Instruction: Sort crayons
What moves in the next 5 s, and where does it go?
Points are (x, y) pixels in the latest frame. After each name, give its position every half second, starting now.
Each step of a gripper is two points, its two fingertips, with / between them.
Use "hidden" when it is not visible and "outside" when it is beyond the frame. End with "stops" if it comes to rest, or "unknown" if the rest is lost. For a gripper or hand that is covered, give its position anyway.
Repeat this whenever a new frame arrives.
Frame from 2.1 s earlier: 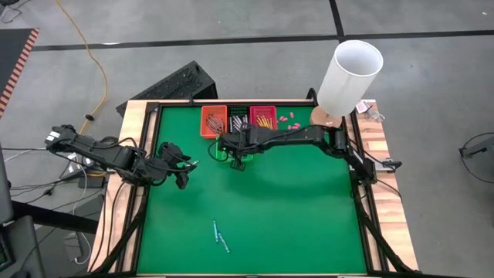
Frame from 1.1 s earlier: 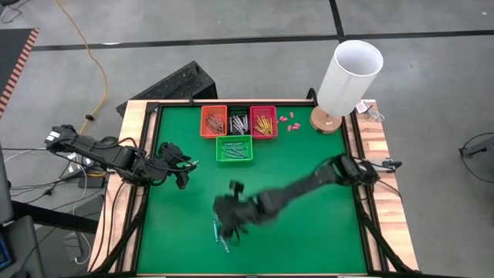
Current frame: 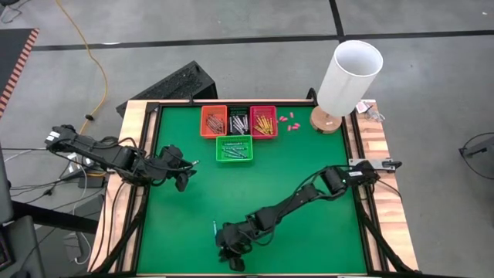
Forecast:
robot's right gripper: (220, 262)/(220, 256) (232, 239)/(232, 236) (242, 211)/(242, 207) (275, 167)/(276, 164) (269, 148)/(271, 146) (269, 147)/(271, 144) (265, 161)/(266, 158) (260, 161)/(262, 156) (259, 161)/(262, 154) (261, 164)/(264, 159) (263, 163)/(263, 163)

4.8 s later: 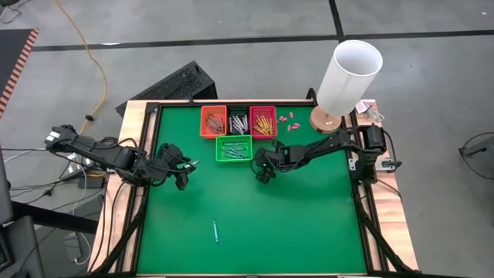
robot's left gripper: (192, 160)/(197, 167) (192, 160)/(197, 167) (192, 160)/(197, 167) (192, 160)/(197, 167) (192, 162)/(196, 170) (198, 197)/(197, 206) (213, 218)/(213, 220) (206, 236)/(206, 236) (211, 235)/(211, 235) (213, 238)/(213, 238) (220, 233)/(220, 233)
robot's right gripper: (263, 162)/(264, 162) (264, 162)/(264, 162) (240, 144)/(240, 144) (236, 143)/(237, 142) (224, 155)/(227, 149) (228, 224)/(226, 216) (237, 242)/(237, 233) stops

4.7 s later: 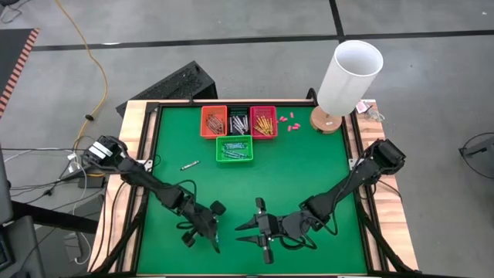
robot's left gripper: (216, 235)/(216, 235) (229, 221)/(229, 221) (211, 227)/(211, 227) (210, 229)/(210, 229) (216, 229)/(216, 229) (230, 217)/(230, 217) (210, 230)/(210, 230) (213, 238)/(213, 238) (225, 235)/(225, 235) (225, 232)/(225, 232) (216, 244)/(216, 244)
robot's right gripper: (236, 239)/(236, 230) (236, 239)/(236, 230) (241, 231)/(241, 223) (241, 231)/(242, 223) (241, 231)/(242, 223) (242, 231)/(242, 223) (246, 226)/(247, 218) (246, 226)/(247, 218) (246, 225)/(247, 218) (247, 227)/(249, 220) (248, 228)/(250, 221)

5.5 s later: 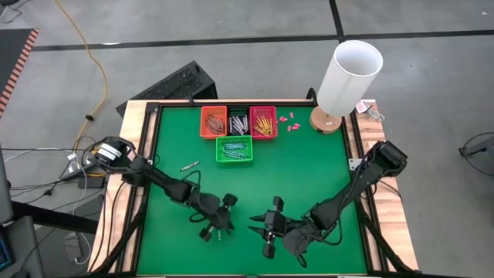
teal crayon: (219, 229) (219, 229) (219, 229) (219, 229) (219, 229) (221, 229) (231, 224) (241, 220) (252, 216) hidden hidden
robot's left gripper: (233, 230)/(233, 230) (239, 221)/(239, 221) (212, 240)/(212, 240) (218, 241)/(218, 241) (232, 221)/(232, 221) (214, 234)/(214, 234) (221, 235)/(221, 235) (235, 223)/(235, 223) (230, 220)/(230, 220) (210, 228)/(210, 228) (209, 227)/(209, 227)
robot's right gripper: (248, 227)/(250, 220) (252, 222)/(254, 215) (253, 221)/(255, 214) (253, 221)/(255, 214) (253, 221)/(255, 214) (253, 218)/(256, 211) (253, 219)/(256, 213) (253, 217)/(256, 211) (254, 207)/(258, 202) (260, 205)/(265, 202) (267, 206)/(272, 203)

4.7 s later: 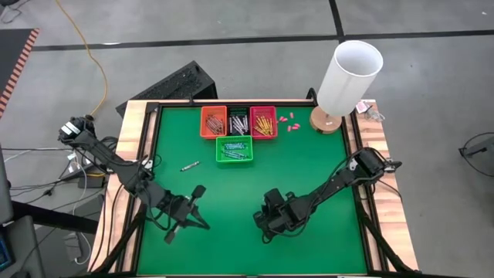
robot's left gripper: (209, 228)/(209, 228) (209, 227)/(209, 227) (208, 225)/(208, 225) (202, 204)/(202, 204) (199, 187)/(199, 187) (195, 176)/(195, 176) (194, 168)/(196, 172) (190, 151)/(194, 156) (190, 157)/(193, 161) (191, 165)/(193, 170) (190, 168)/(190, 169)
robot's right gripper: (262, 205)/(267, 202) (272, 205)/(276, 203) (274, 204)/(274, 204) (250, 178)/(250, 178) (228, 143)/(228, 143) (227, 140)/(227, 139) (231, 149)/(232, 147) (231, 156)/(232, 152) (235, 176)/(236, 172) (236, 178)/(237, 174) (236, 180)/(237, 177)

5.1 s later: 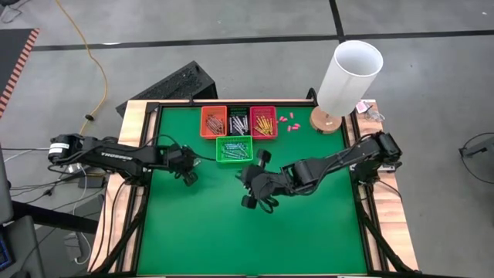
gray crayon: hidden (209, 166) (206, 175) (202, 182) (200, 183) (199, 183) (199, 182) (199, 179) (201, 169) (205, 153) (247, 129)
robot's left gripper: (191, 168)/(192, 168) (208, 165)/(208, 165) (206, 174)/(206, 174) (199, 184)/(199, 184) (198, 184)/(198, 184) (198, 184)/(198, 184) (198, 183)/(198, 183) (202, 185)/(202, 185) (204, 172)/(203, 178) (203, 159)/(205, 169) (203, 152)/(207, 160)
robot's right gripper: (236, 177)/(237, 174) (245, 181)/(247, 178) (231, 196)/(234, 192) (206, 193)/(211, 180) (201, 192)/(205, 179) (198, 183)/(202, 171) (198, 180)/(200, 173) (199, 175)/(199, 175) (202, 166)/(202, 166) (205, 151)/(205, 151) (227, 117)/(227, 117)

